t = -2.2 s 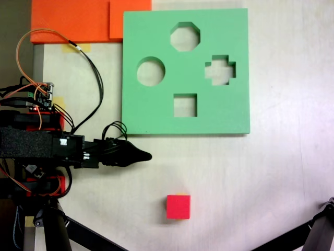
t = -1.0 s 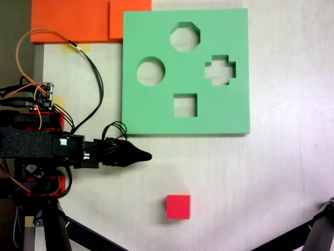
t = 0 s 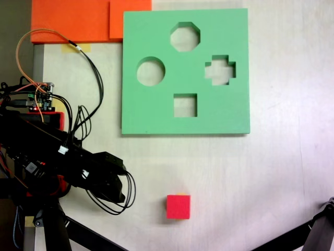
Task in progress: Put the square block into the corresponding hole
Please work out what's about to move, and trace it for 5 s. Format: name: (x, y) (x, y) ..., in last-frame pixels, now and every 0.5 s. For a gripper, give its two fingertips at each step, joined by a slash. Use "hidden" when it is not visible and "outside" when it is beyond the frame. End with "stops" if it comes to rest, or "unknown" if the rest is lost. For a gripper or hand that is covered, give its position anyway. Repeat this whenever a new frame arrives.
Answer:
red square block: (178, 207) (178, 207) (178, 207) (179, 207) (179, 204) (177, 197) (169, 192) (166, 149) (169, 121) (179, 113) (184, 104)
gripper: (125, 189)/(111, 170) (151, 221)/(117, 174) (184, 220)/(146, 177) (190, 218)/(154, 176) (186, 212)/(157, 179) (168, 199)/(152, 180) (162, 197)/(146, 178) (162, 164)/(140, 147) (162, 135)/(139, 123) (183, 124)/(160, 113) (187, 116)/(163, 106)

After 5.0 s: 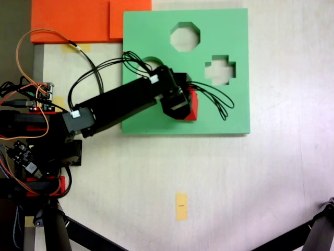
red square block: (184, 104) (186, 99) (186, 98) (184, 96) (180, 97) (179, 97) (179, 99) (179, 100) (179, 101) (181, 102) (183, 101)
gripper: (187, 116)/(163, 106) (188, 111)/(165, 102) (188, 109)/(164, 101) (186, 109)/(162, 100) (180, 109)/(157, 101) (180, 109)/(156, 101) (180, 111)/(156, 102) (181, 113)/(157, 104) (181, 113)/(157, 104) (183, 115)/(160, 105) (186, 113)/(162, 104)

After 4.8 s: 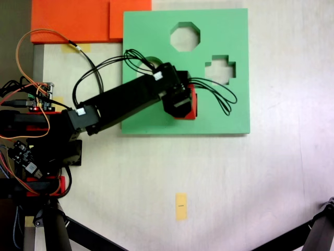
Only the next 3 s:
gripper: (185, 115)/(162, 106) (185, 110)/(161, 102) (186, 118)/(160, 107) (197, 134)/(148, 113) (160, 154)/(120, 132) (163, 176)/(127, 158) (156, 160)/(139, 157)

